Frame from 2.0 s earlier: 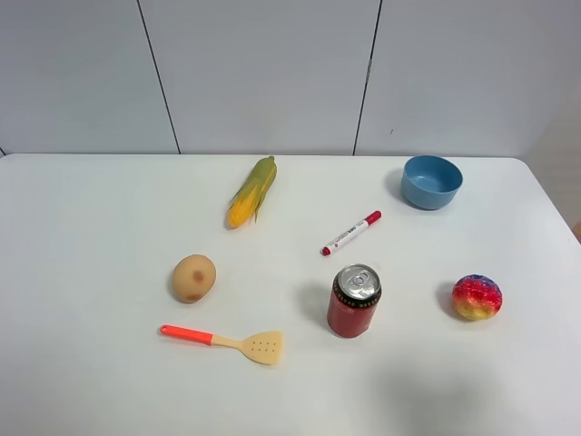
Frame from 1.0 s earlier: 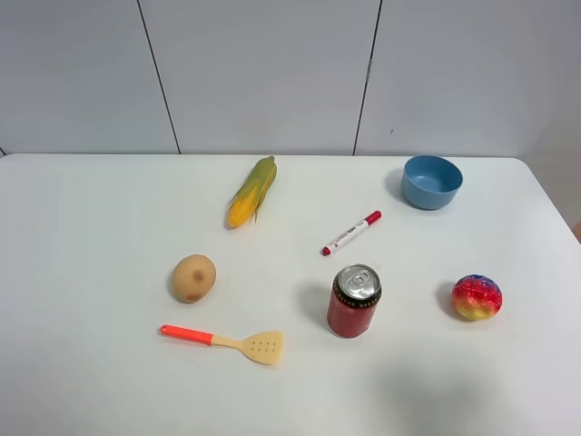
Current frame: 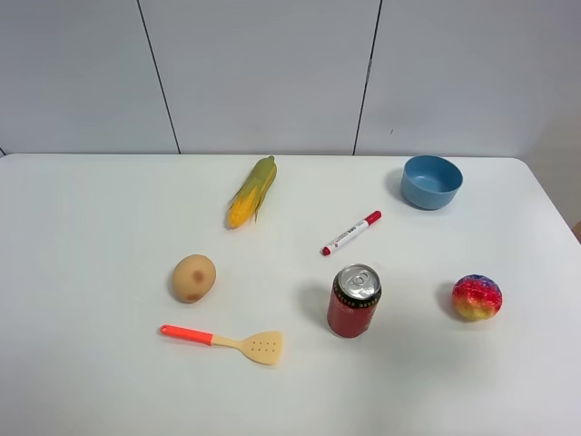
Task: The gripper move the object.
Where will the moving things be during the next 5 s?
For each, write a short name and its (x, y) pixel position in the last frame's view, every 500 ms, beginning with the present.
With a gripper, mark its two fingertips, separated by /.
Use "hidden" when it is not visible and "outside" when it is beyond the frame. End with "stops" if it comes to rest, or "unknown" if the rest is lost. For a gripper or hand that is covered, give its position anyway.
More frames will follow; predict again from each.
rainbow-colored ball: (477, 297) (477, 297) (477, 297) (477, 297) (477, 297) (477, 297) (477, 297) (477, 300) (449, 206) (419, 109) (364, 115)
black robot gripper: outside (548, 263)/(579, 268) (509, 270)/(579, 273) (484, 273)/(567, 278) (464, 283)/(539, 289) (439, 303)/(507, 306) (446, 305)/(503, 306) (451, 307)/(501, 308) (424, 216)/(467, 209) (396, 122)/(431, 107) (343, 129)/(371, 112)

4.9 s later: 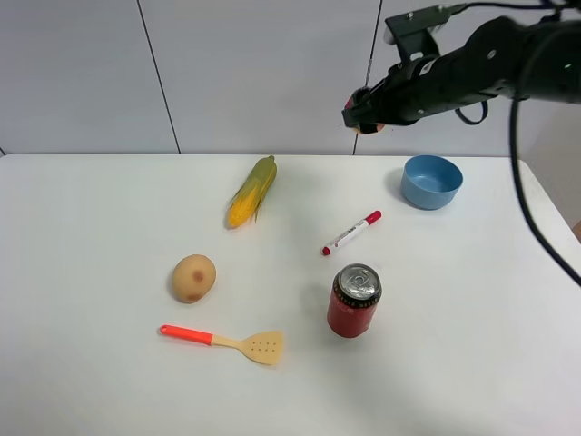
rainbow-colored ball: (368, 111) (347, 138) (326, 165) (314, 182) stops
black robot gripper: (347, 124)/(374, 107) (326, 156)/(352, 137) (305, 189)/(331, 166) (293, 209)/(319, 184) (293, 212)/(319, 187) (294, 215)/(320, 187) (294, 213)/(319, 185) (295, 187)/(311, 172) (310, 179)/(321, 165) (364, 198)/(361, 183) (504, 165)/(501, 150)

